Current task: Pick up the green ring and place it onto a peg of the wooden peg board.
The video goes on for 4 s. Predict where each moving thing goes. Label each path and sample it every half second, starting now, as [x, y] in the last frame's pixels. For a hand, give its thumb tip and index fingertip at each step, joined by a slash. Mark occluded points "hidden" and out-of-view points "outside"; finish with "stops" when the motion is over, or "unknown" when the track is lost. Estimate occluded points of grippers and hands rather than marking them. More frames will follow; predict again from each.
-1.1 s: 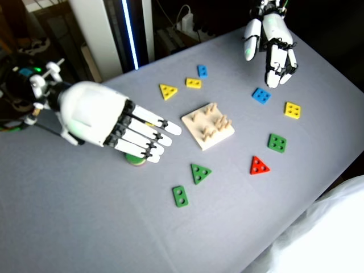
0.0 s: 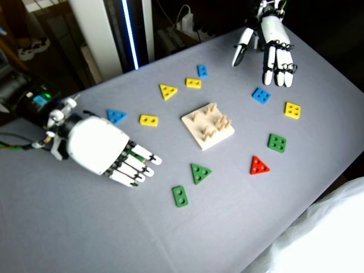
green ring: [136, 156] hidden hidden hidden hidden hidden hidden hidden [198, 121]
left robot hand: [126, 147]/[160, 162] [144, 139]/[172, 148] [162, 131]/[184, 135] [182, 121]/[197, 119] [193, 117]/[207, 114] [196, 116]/[211, 112] [197, 116]/[212, 112] [199, 113]/[221, 108] [194, 105]/[228, 98]

